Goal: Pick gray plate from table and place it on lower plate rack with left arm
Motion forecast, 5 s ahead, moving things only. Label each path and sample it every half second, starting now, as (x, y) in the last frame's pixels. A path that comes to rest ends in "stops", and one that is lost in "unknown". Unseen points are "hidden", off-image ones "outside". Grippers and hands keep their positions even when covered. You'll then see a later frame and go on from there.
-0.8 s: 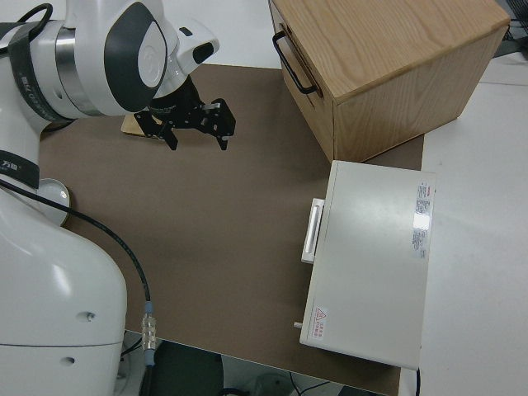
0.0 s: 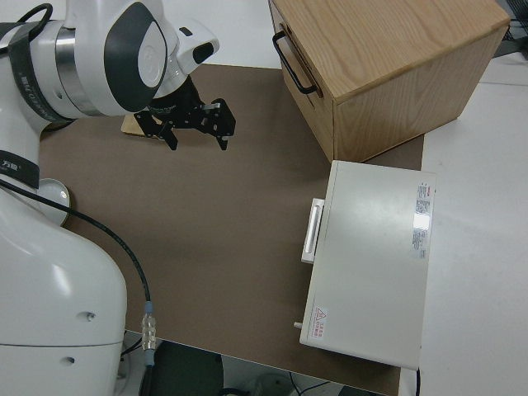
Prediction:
gray plate: (45, 204) (45, 204) (45, 204) (45, 204) (45, 204) (45, 204) (45, 204) (46, 204) (43, 198) (40, 193) hidden

